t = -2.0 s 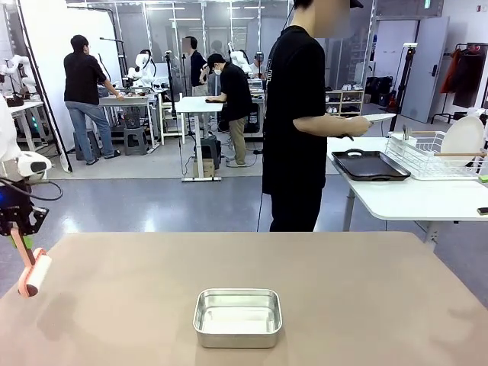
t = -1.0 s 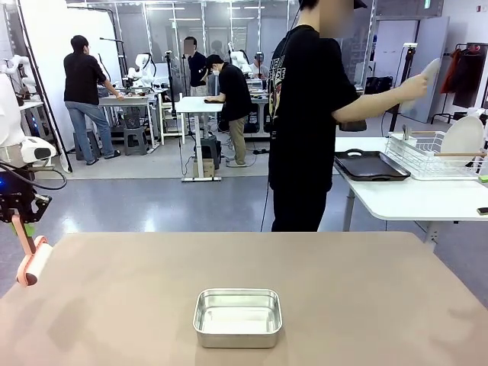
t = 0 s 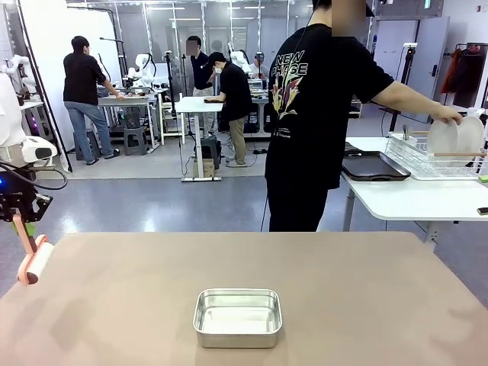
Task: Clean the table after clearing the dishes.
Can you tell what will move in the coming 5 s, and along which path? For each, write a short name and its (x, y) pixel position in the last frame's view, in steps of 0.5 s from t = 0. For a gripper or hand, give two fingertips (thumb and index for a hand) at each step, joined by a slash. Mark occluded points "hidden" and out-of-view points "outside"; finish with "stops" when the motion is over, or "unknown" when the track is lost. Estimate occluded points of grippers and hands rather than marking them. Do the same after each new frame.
pink lint roller: (34, 252) (76, 218) (144, 212) (193, 224) (201, 227) (207, 236) (221, 256) (234, 275) (235, 285) (234, 292) (234, 294)
hand on the left: (448, 122)/(460, 123) (432, 133)/(435, 139) (337, 180)/(328, 182) (316, 190)/(305, 191) (313, 181)/(302, 185) (265, 203)/(258, 207) (240, 210)/(235, 214) (214, 217)/(212, 221) (200, 222)/(198, 226) (188, 226)/(185, 230) (189, 227)/(186, 231)
hand on the right: outside outside outside outside outside (310, 191)/(313, 195) (304, 205)/(307, 211) (299, 220)/(301, 226) (285, 224)/(288, 230) (270, 225)/(273, 231) (269, 225)/(272, 231)
robot's left gripper: (29, 234)/(19, 233) (68, 201)/(60, 199) (141, 190)/(136, 185) (198, 207)/(196, 201) (201, 210)/(199, 204) (208, 215)/(207, 209) (229, 242)/(229, 236) (237, 255)/(238, 249) (237, 272)/(238, 266) (236, 275)/(237, 269) (236, 276)/(238, 270)

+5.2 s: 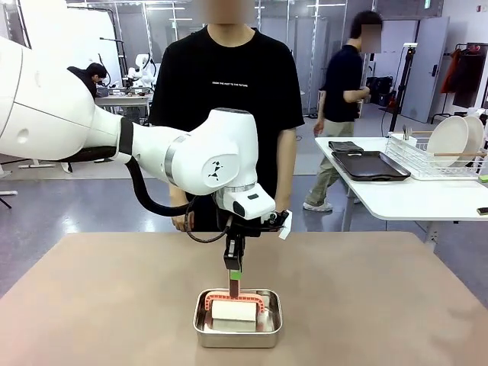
robot's left gripper: (237, 277)/(239, 271) (238, 277)/(240, 271) (236, 281)/(241, 263) (236, 280)/(242, 258) (233, 273)/(239, 249) (227, 247)/(233, 223) (227, 249)/(233, 225) (228, 249)/(234, 225) (216, 204)/(213, 191) (148, 162)/(137, 166) (40, 194)/(36, 209)

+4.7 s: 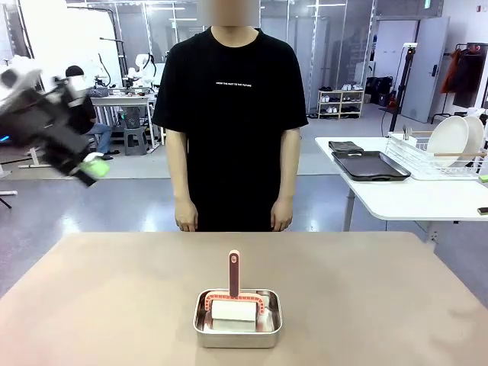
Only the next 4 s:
robot's left gripper: (103, 174)/(93, 183) (12, 198)/(9, 217) (1, 196)/(1, 217) (4, 196)/(8, 218) (2, 194)/(9, 217) outside outside stops

